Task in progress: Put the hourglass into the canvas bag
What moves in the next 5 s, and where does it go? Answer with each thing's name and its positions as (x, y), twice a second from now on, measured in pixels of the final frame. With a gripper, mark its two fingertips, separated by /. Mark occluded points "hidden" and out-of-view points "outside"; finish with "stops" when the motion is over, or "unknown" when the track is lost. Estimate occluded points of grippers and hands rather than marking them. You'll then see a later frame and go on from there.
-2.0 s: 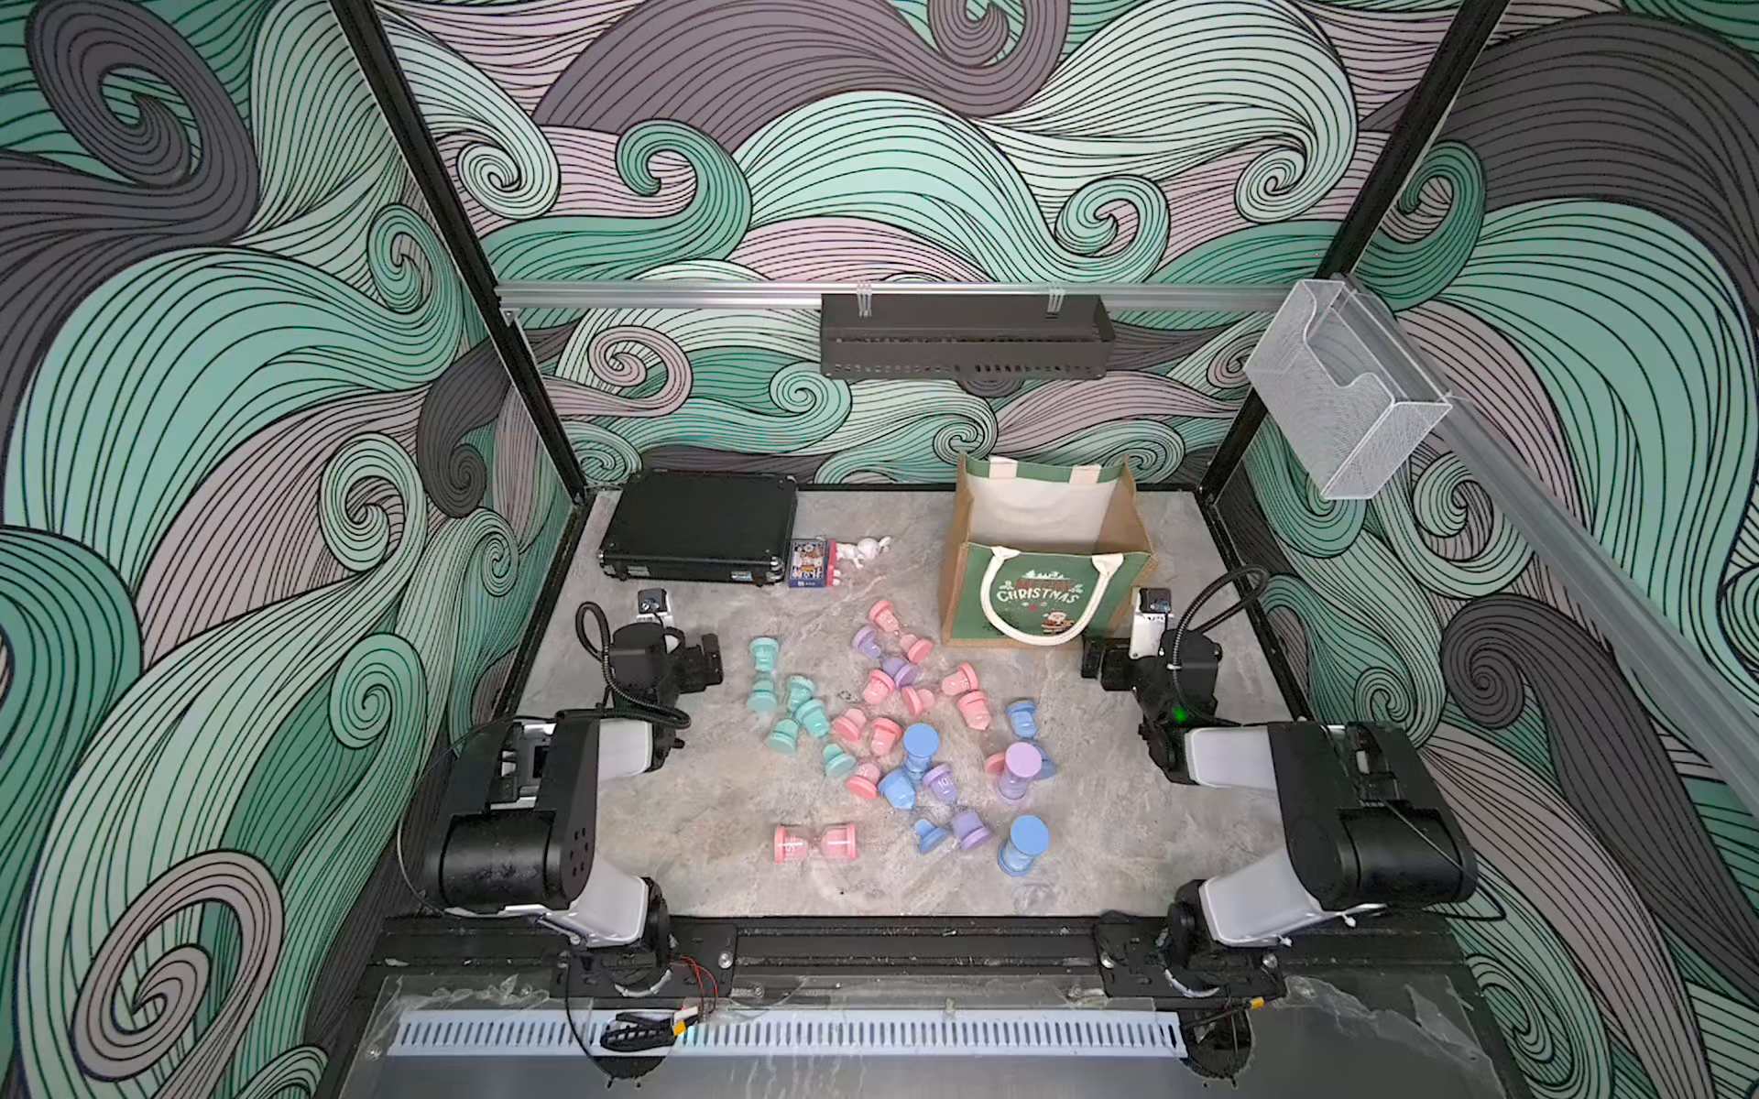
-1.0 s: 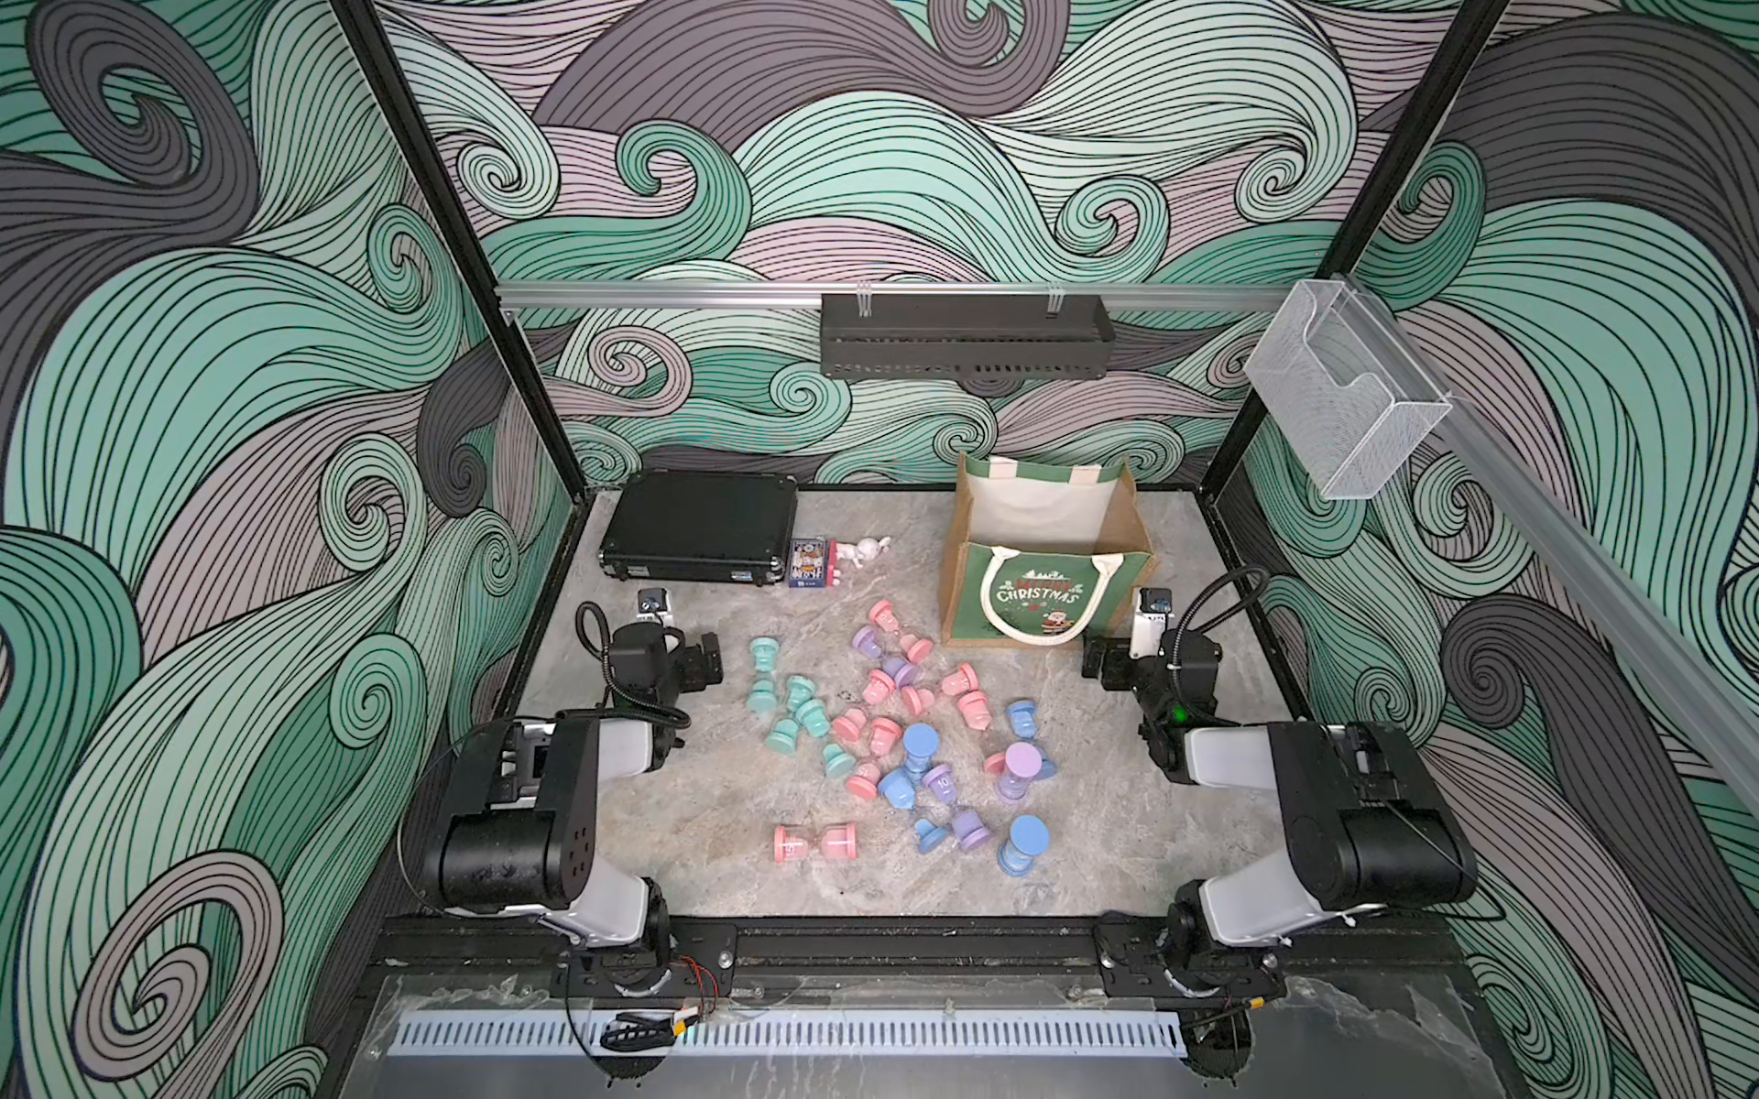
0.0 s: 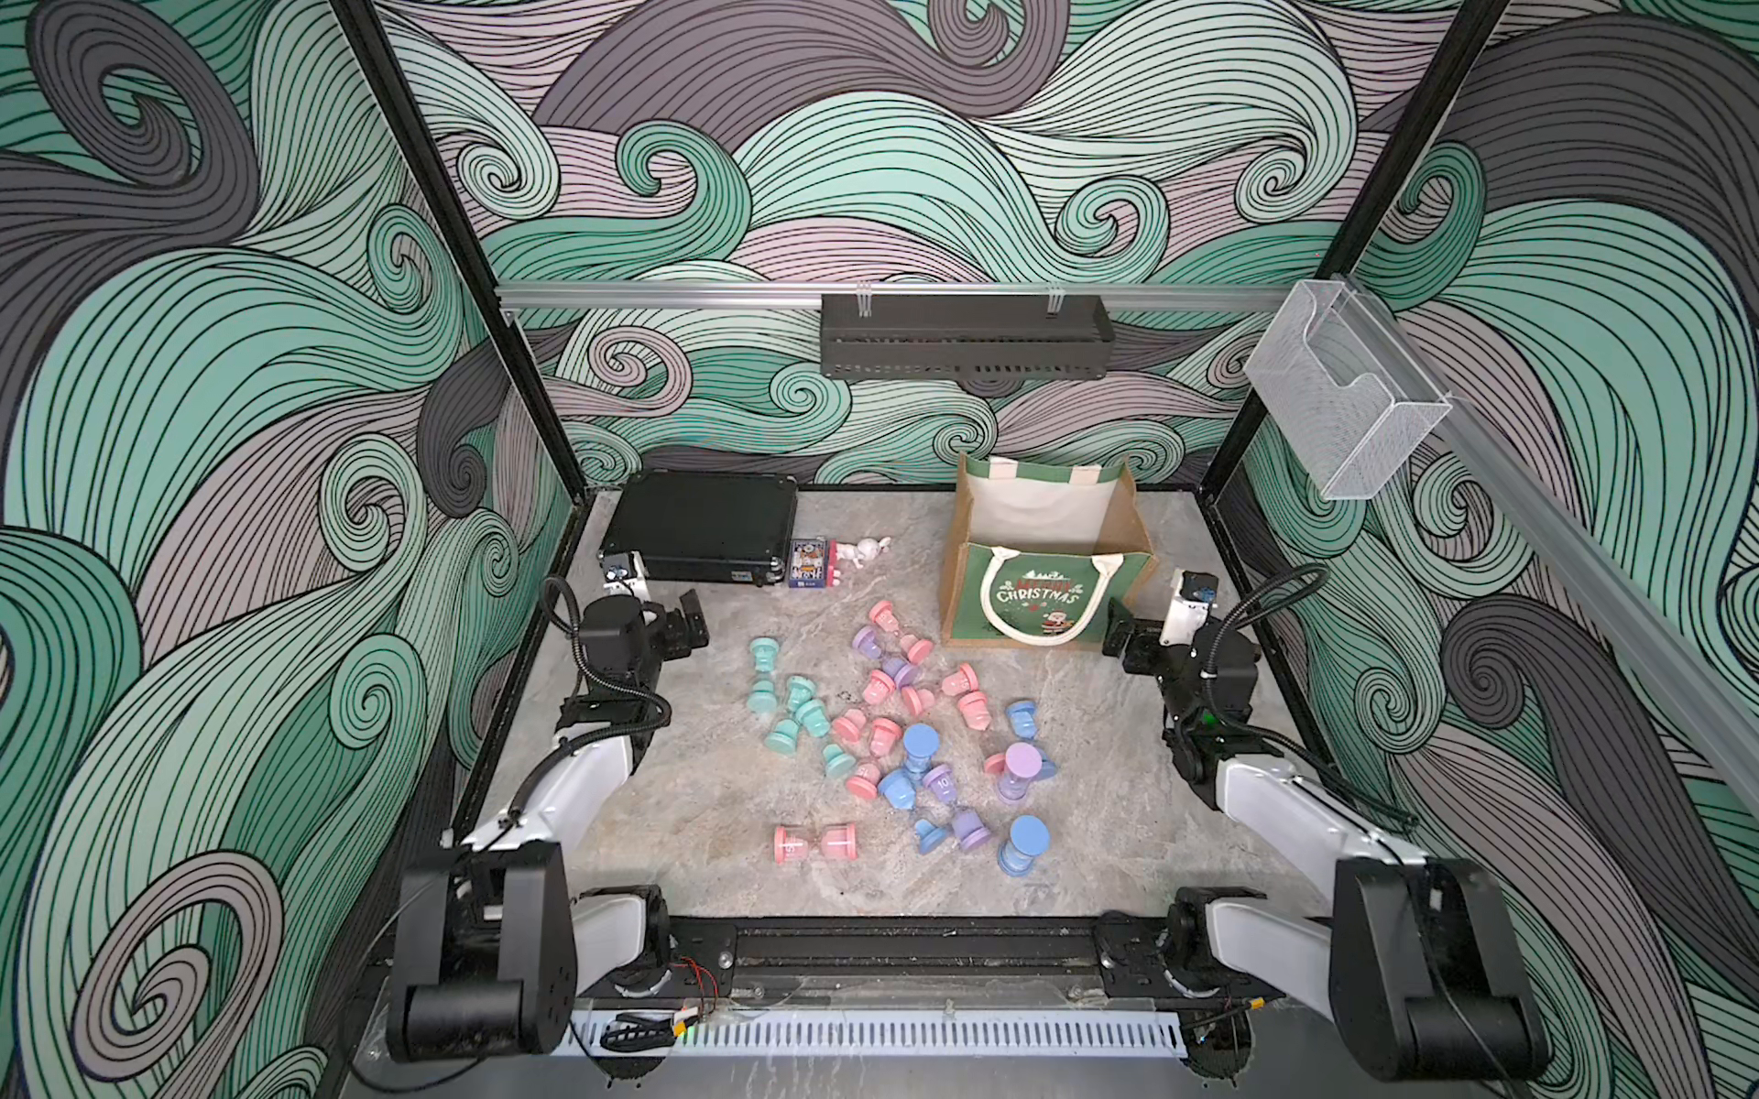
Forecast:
purple hourglass: (1017, 769) (1017, 769) (1017, 769) (1017, 769) (1017, 769) (1017, 769) (1017, 769) (1020, 748) (1025, 666) (1033, 549) hidden
robot's left gripper: (623, 608)/(693, 595) (604, 637)/(666, 596) (678, 650)/(734, 615) (765, 673)/(827, 662) (821, 708)/(884, 716) (828, 696)/(892, 706) (830, 696)/(894, 708) (832, 687)/(897, 698) (834, 633)/(902, 648) (848, 585)/(921, 603) (845, 567)/(917, 577)
robot's right gripper: (1112, 602)/(1181, 609) (1152, 611)/(1210, 652) (1097, 636)/(1160, 670) (1043, 715)/(1117, 728) (999, 760)/(1066, 760) (989, 757)/(1036, 756) (997, 758)/(1033, 757) (1009, 749)/(1041, 747) (1027, 650)/(1061, 647) (1033, 512)/(1068, 512) (1000, 495)/(1031, 495)

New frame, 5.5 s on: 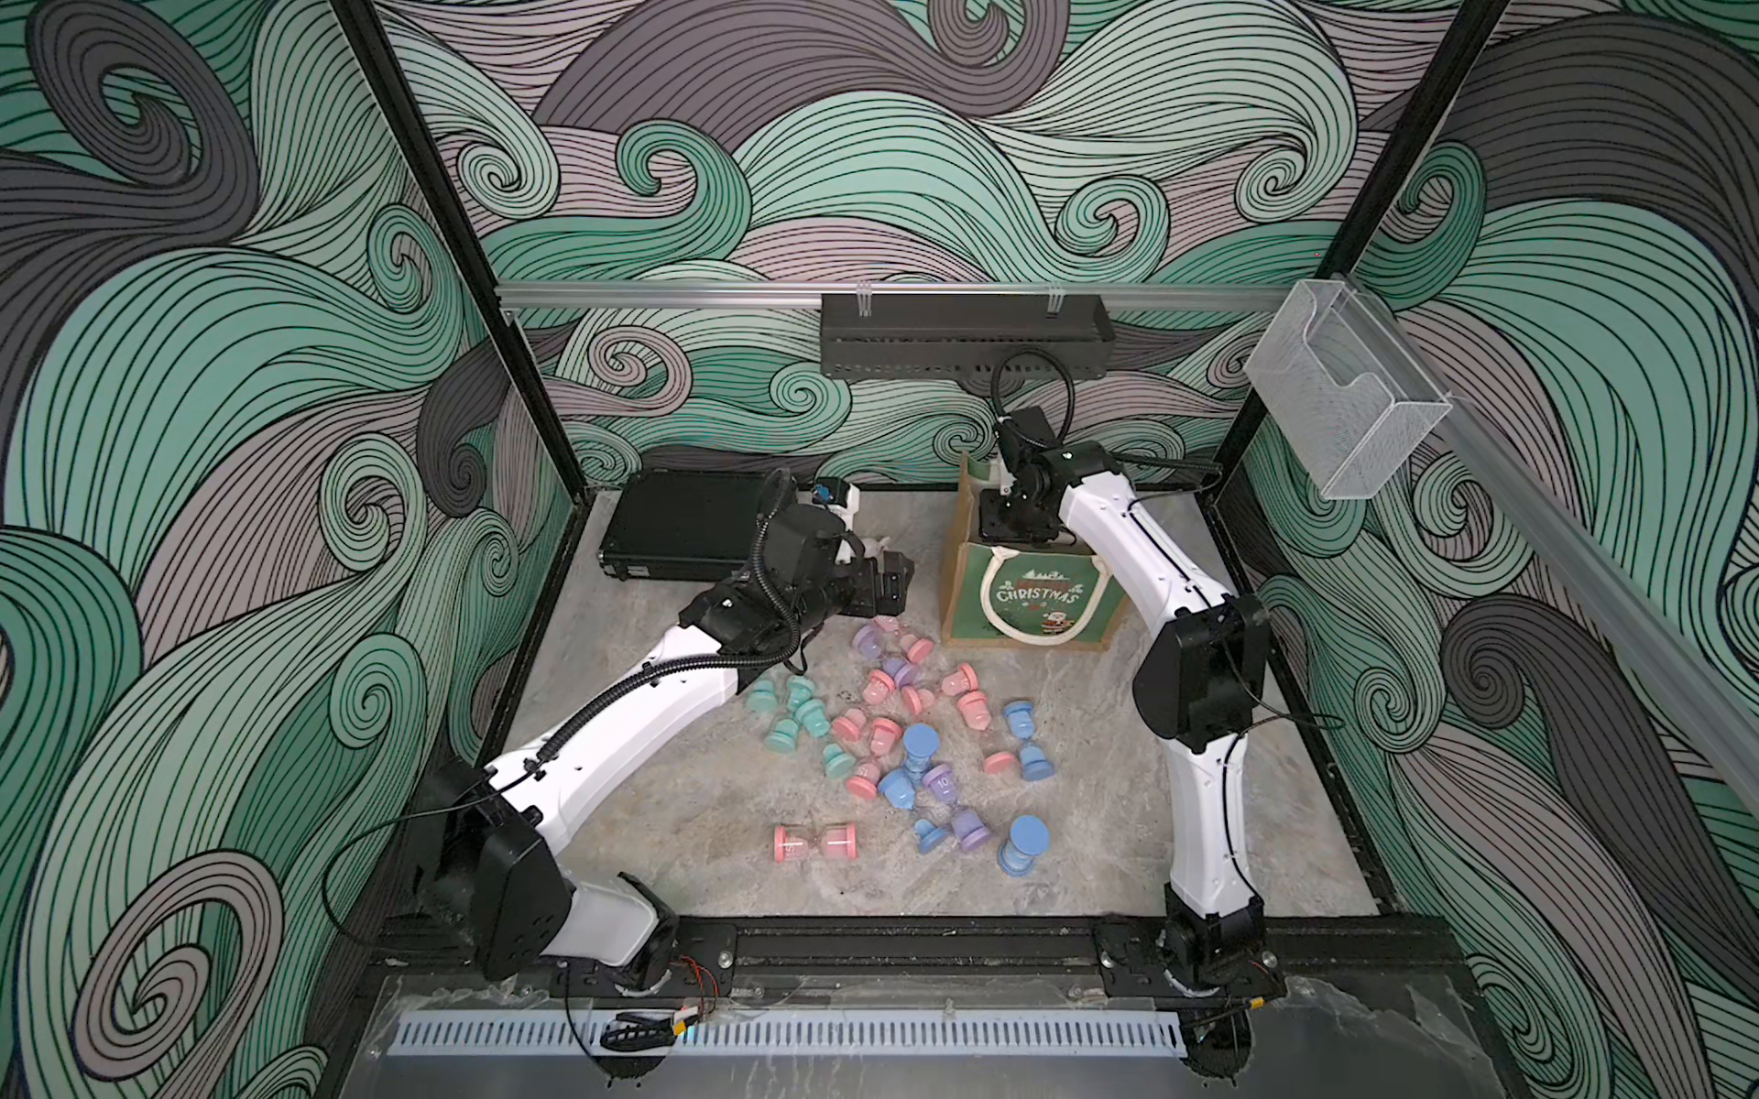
blue hourglass: (1025, 739) (1025, 739) (1025, 739) (1025, 739) (1025, 739) (1025, 739) hidden hidden (1028, 757) (1048, 825) (1066, 868)
robot's left gripper: (840, 562)/(910, 566) (838, 560)/(908, 564) (843, 562)/(912, 566) (831, 600)/(898, 601) (841, 673)/(908, 678) (842, 698)/(911, 704) (831, 699)/(901, 704) (827, 696)/(897, 701) (823, 689)/(893, 693) (822, 664)/(894, 670) (826, 641)/(899, 649)
robot's right gripper: (984, 532)/(1011, 533) (977, 526)/(1010, 527) (984, 479)/(1038, 484) (1019, 579)/(1087, 583) (1017, 732)/(1087, 725) (1015, 758)/(1066, 753) (1010, 768)/(1052, 764) (1011, 766)/(1041, 763) (1013, 754)/(1043, 752) (1044, 702)/(1062, 702) (1048, 700)/(1078, 702)

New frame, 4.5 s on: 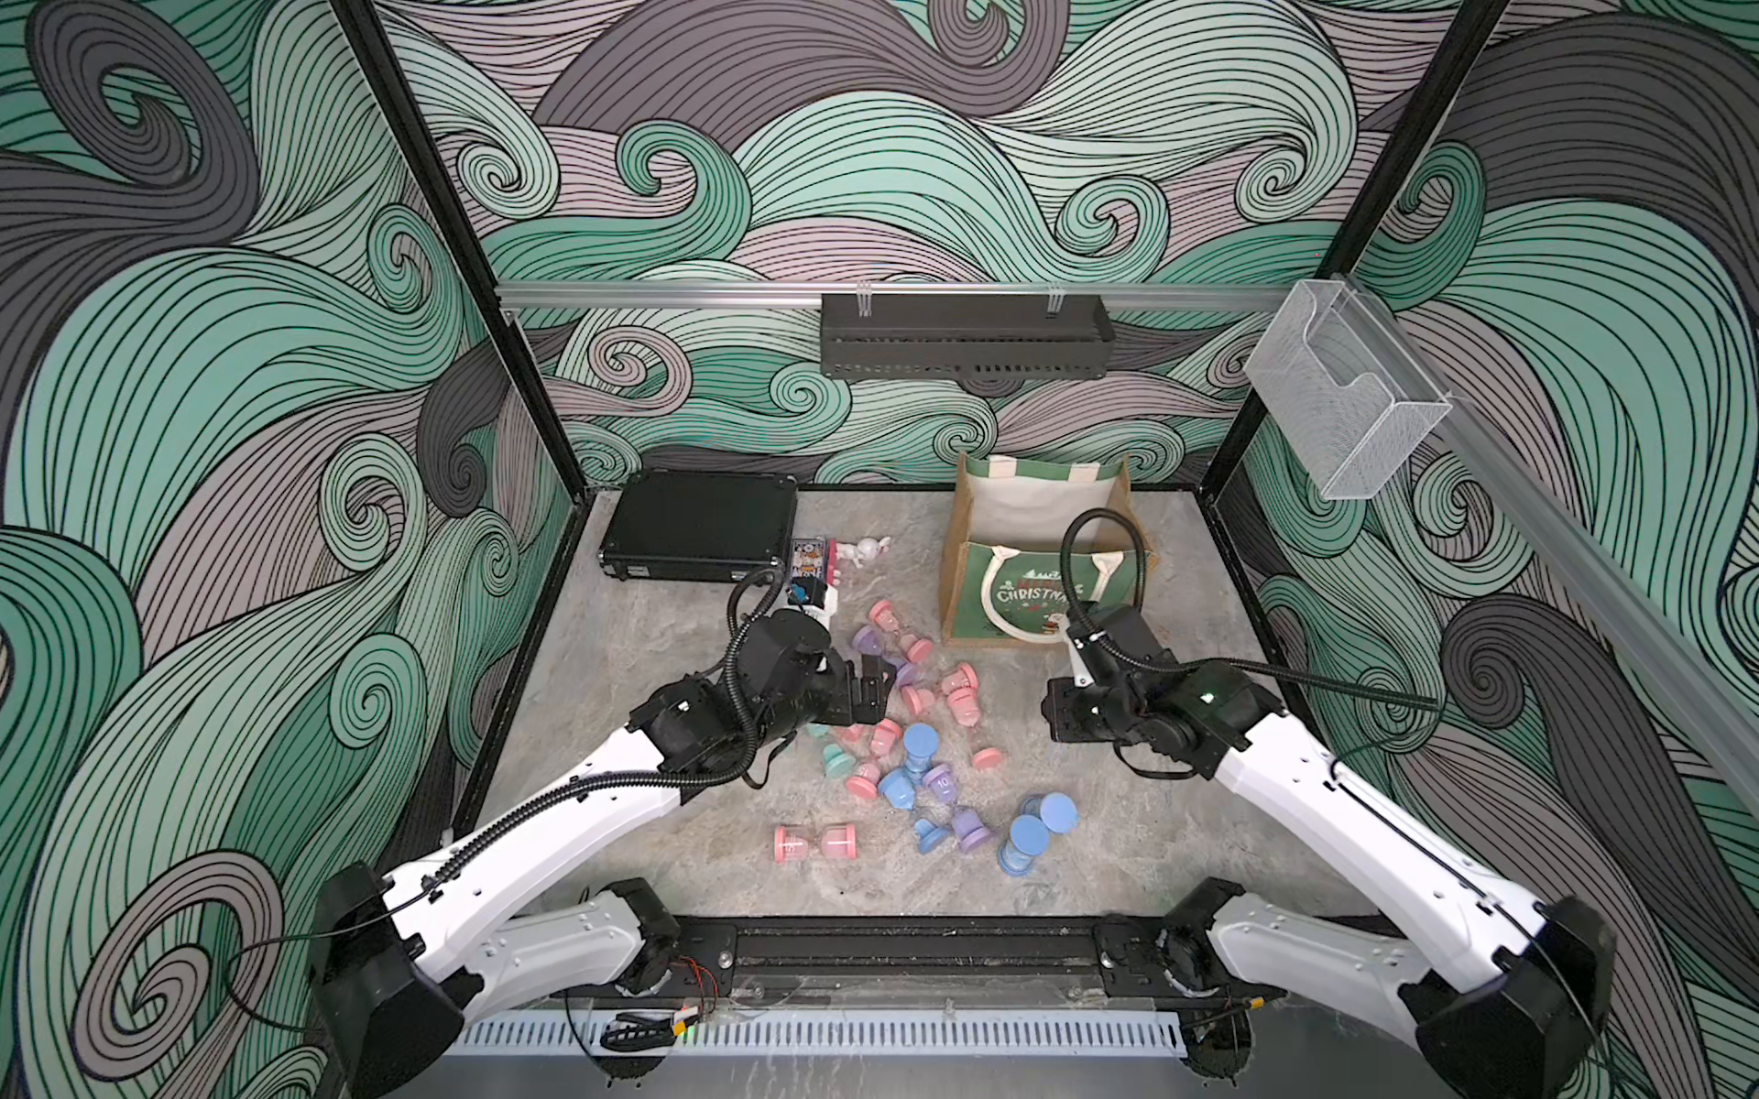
blue hourglass: (1047, 822) (1066, 868) (1066, 868) (1066, 868) (1069, 868) (1077, 867) (1087, 865) (1097, 863) (1092, 864) (1087, 865) (1077, 835)
robot's right gripper: (1043, 709)/(1061, 709) (1047, 697)/(1075, 698) (1062, 783)/(1103, 787) (1046, 838)/(1094, 842) (1030, 841)/(1082, 844) (1030, 832)/(1080, 833) (1043, 841)/(1096, 841) (1056, 836)/(1100, 836) (1054, 832)/(1103, 829) (1055, 843)/(1094, 839) (1049, 802)/(1082, 800)

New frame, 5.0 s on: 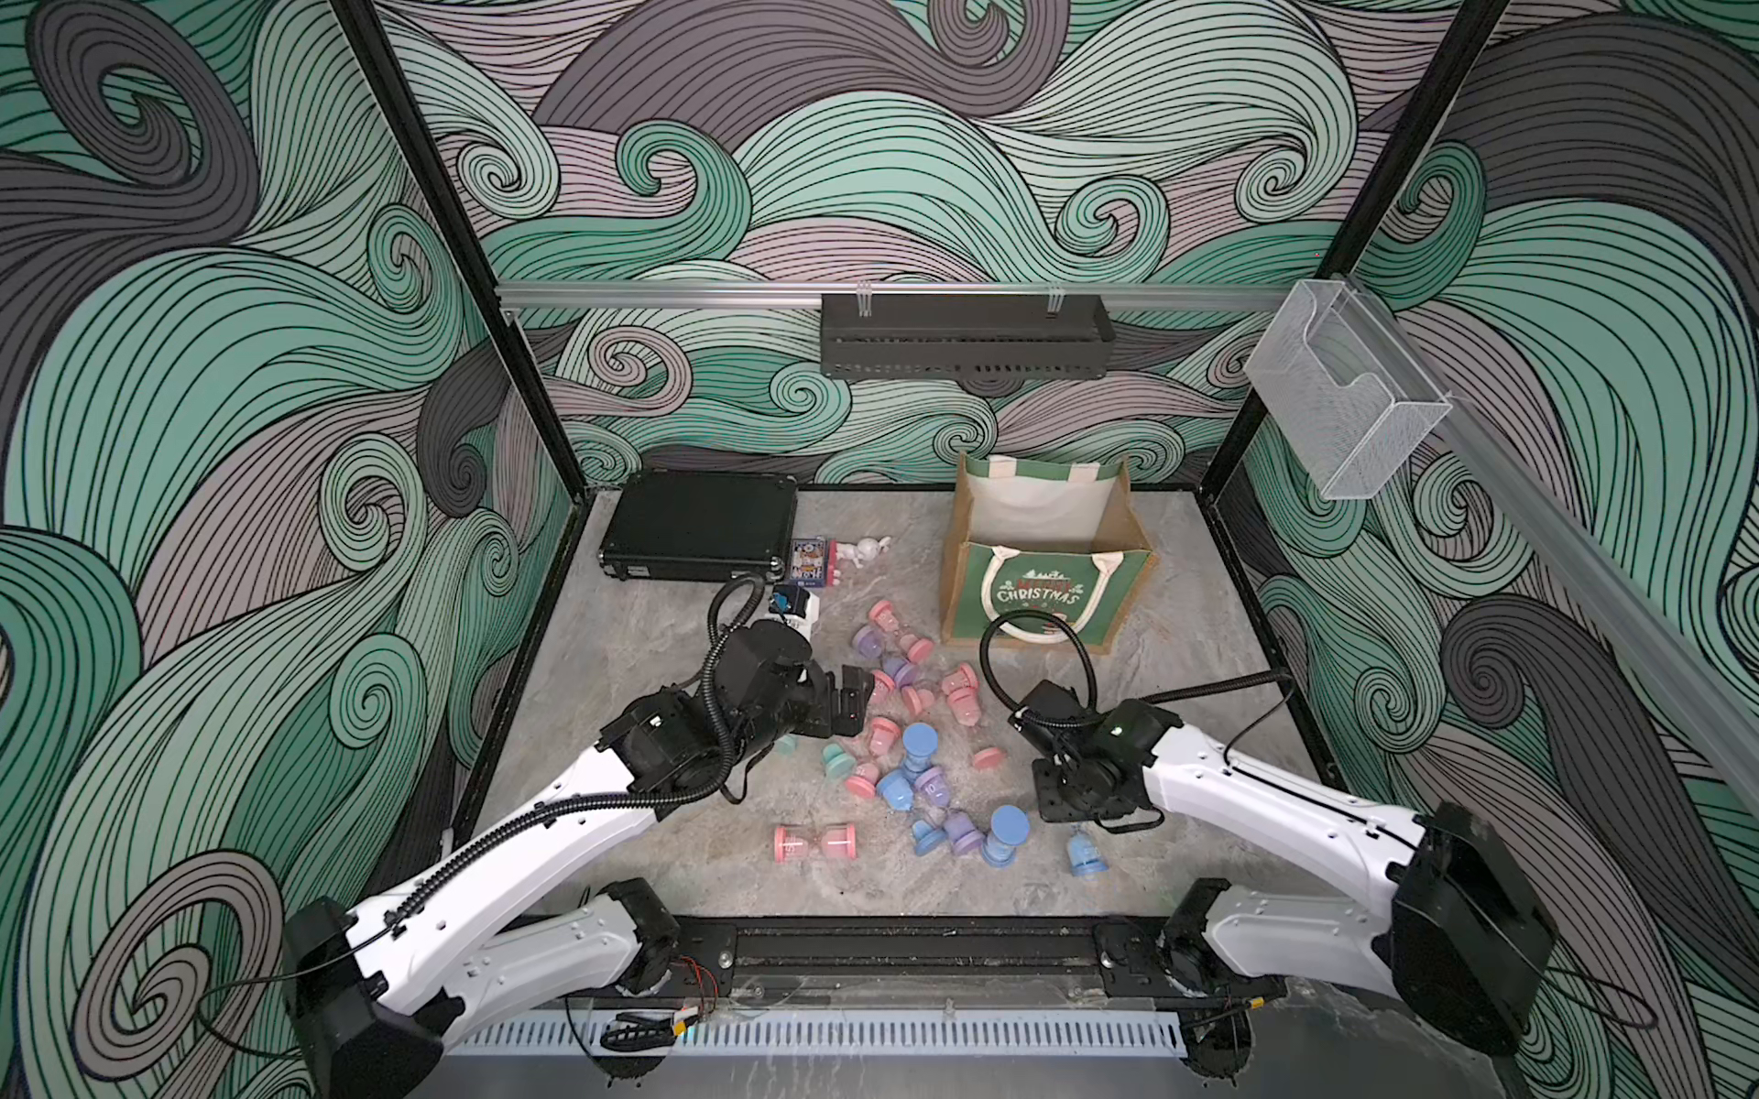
blue hourglass: (1077, 835) (1077, 710) (1064, 558) (1064, 506) hidden hidden hidden hidden hidden hidden hidden
robot's left gripper: (797, 672)/(871, 681) (828, 648)/(900, 662) (865, 596)/(938, 612) (863, 579)/(934, 590) (859, 574)/(930, 583) (856, 572)/(927, 580) (838, 579)/(910, 586) (783, 642)/(857, 647) (756, 694)/(828, 694) stops
robot's right gripper: (1049, 802)/(1082, 800) (1049, 669)/(1083, 669) (1041, 492)/(1076, 493) (1037, 474)/(1067, 476) (1033, 519)/(1060, 521) (1031, 496)/(1080, 500) (1031, 474)/(1092, 486) (973, 592)/(1040, 588) (934, 740)/(994, 714) (904, 759)/(954, 731) (896, 751)/(931, 728)

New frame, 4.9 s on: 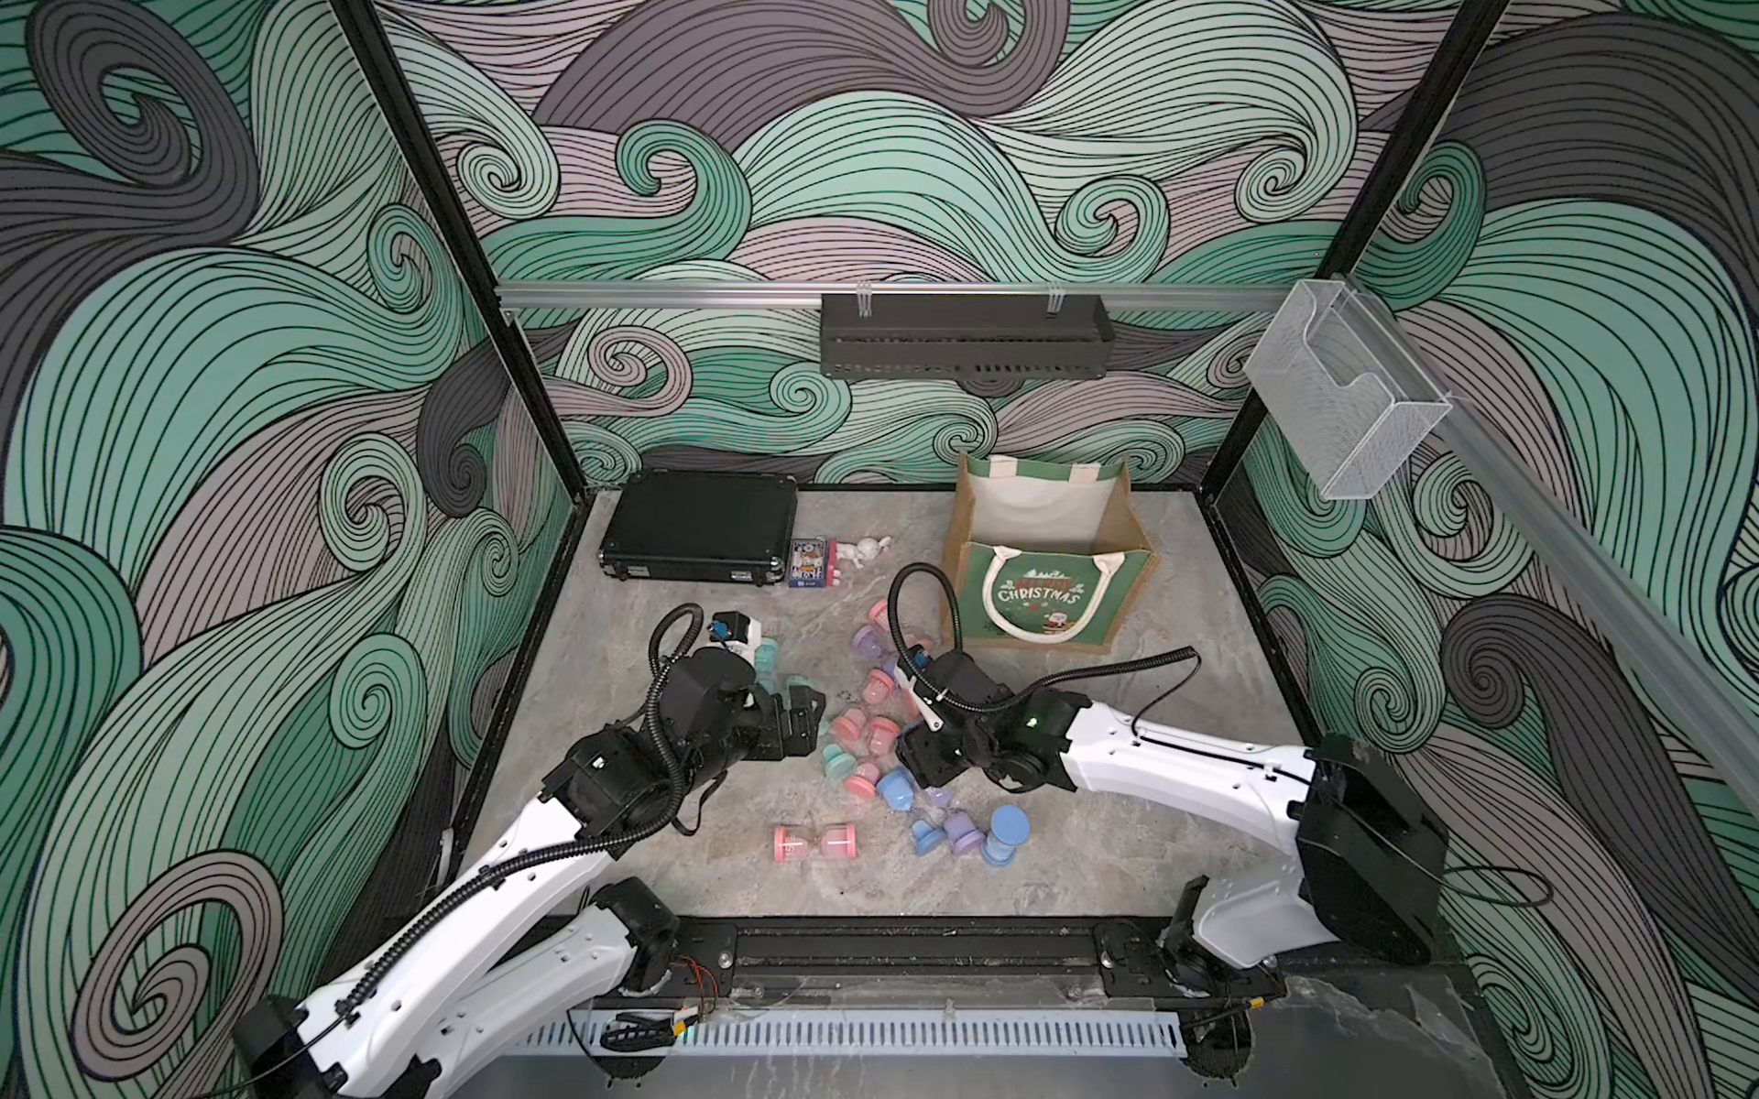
blue hourglass: (918, 750) (918, 750) (916, 746) (925, 689) (986, 554) (1022, 516) (1026, 534) hidden hidden hidden hidden
robot's left gripper: (749, 702)/(822, 701) (752, 700)/(824, 699) (753, 700)/(825, 699) (756, 679)/(829, 679) (785, 634)/(859, 640) (820, 610)/(891, 621) (838, 601)/(908, 613) (843, 600)/(912, 612) (845, 599)/(914, 610) (843, 594)/(912, 603) (818, 625)/(887, 634)
robot's right gripper: (899, 755)/(936, 730) (897, 750)/(924, 731) (902, 745)/(924, 728) (909, 674)/(934, 661) (979, 529)/(1009, 524) (1022, 483)/(1050, 483) (1014, 513)/(1041, 514) (1012, 531)/(1037, 532) (1006, 524)/(1045, 525) (1011, 488)/(1067, 492) (996, 588)/(1063, 584)

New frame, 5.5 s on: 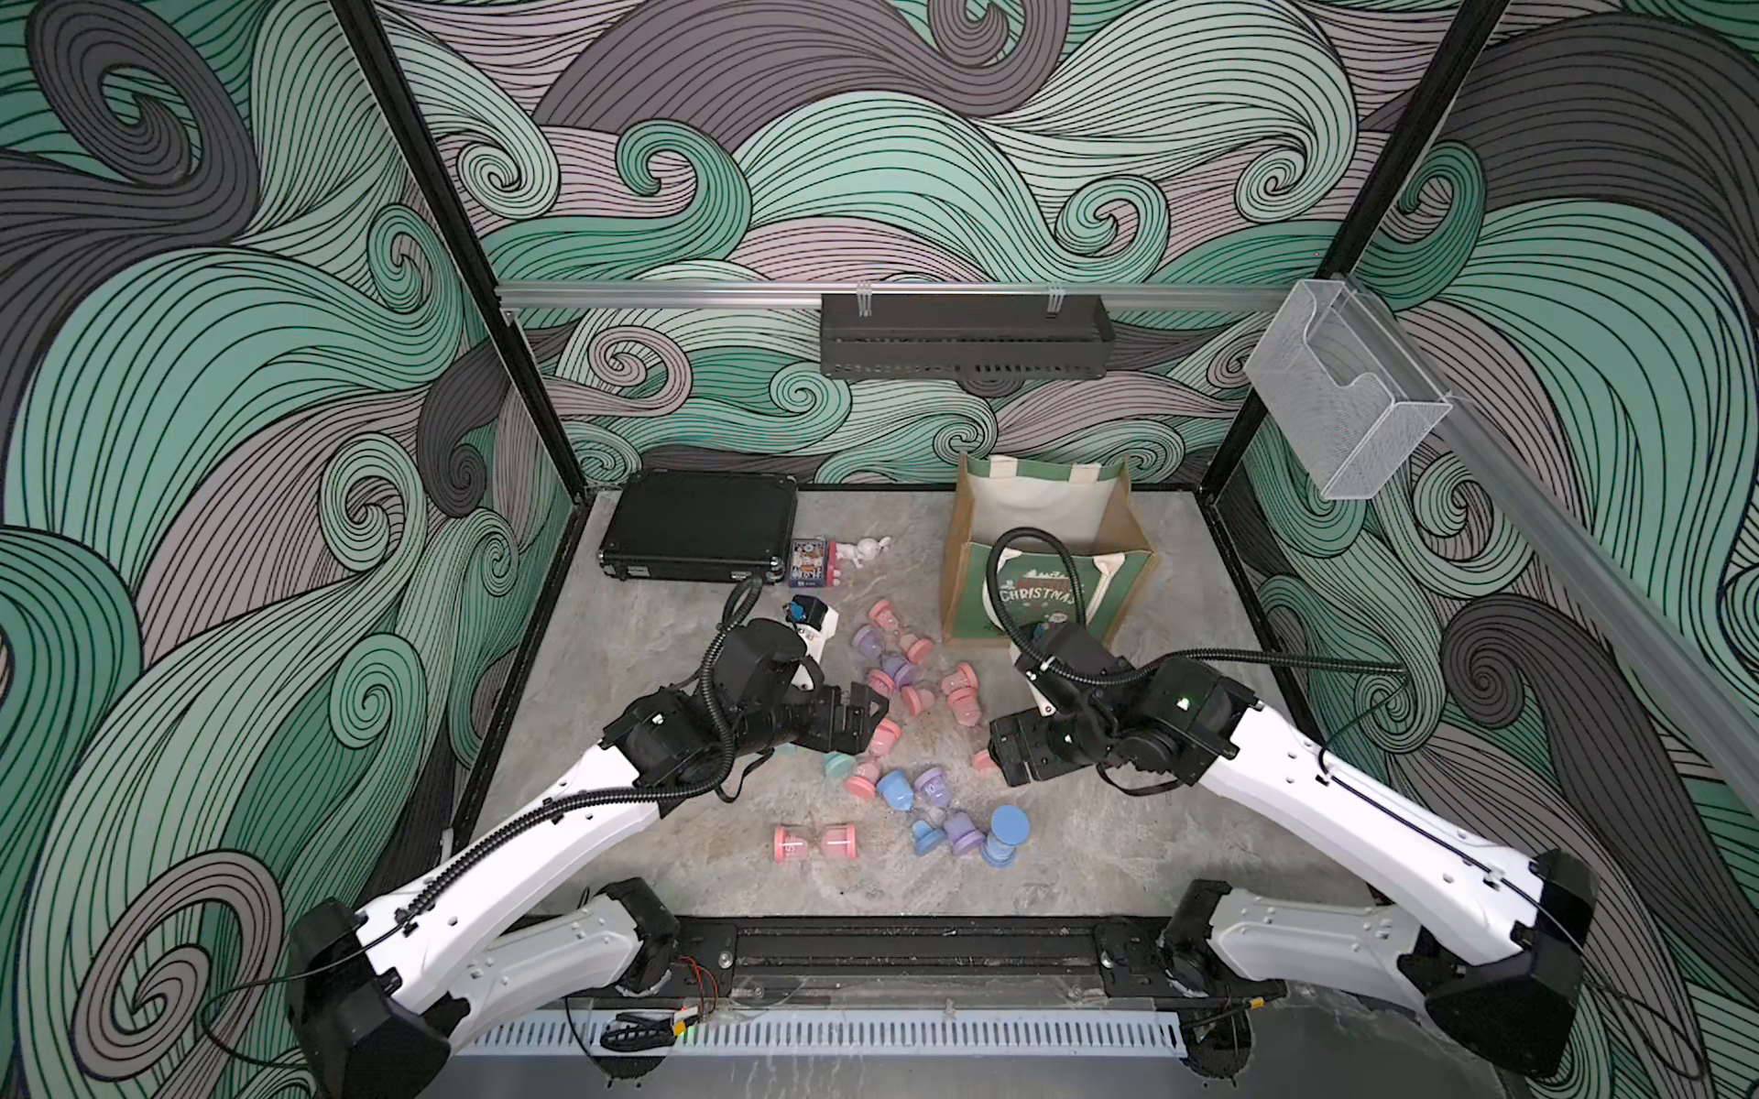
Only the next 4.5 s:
blue hourglass: (1006, 832) (1006, 832) hidden hidden hidden (1023, 574) (1041, 556) (1072, 525) hidden hidden
robot's left gripper: (818, 690)/(886, 706) (825, 730)/(893, 753) (824, 730)/(894, 752) (824, 730)/(893, 752) (824, 719)/(893, 742) (829, 658)/(903, 685) (839, 618)/(915, 643) (854, 601)/(929, 620) stops
robot's right gripper: (994, 751)/(1064, 730) (992, 830)/(1057, 812) (977, 834)/(1025, 821) (989, 838)/(1019, 829) (997, 805)/(1028, 796) (1022, 641)/(1055, 636) (1044, 509)/(1076, 509) (1060, 517)/(1089, 519) (1048, 537)/(1075, 538) (1041, 523)/(1084, 525)

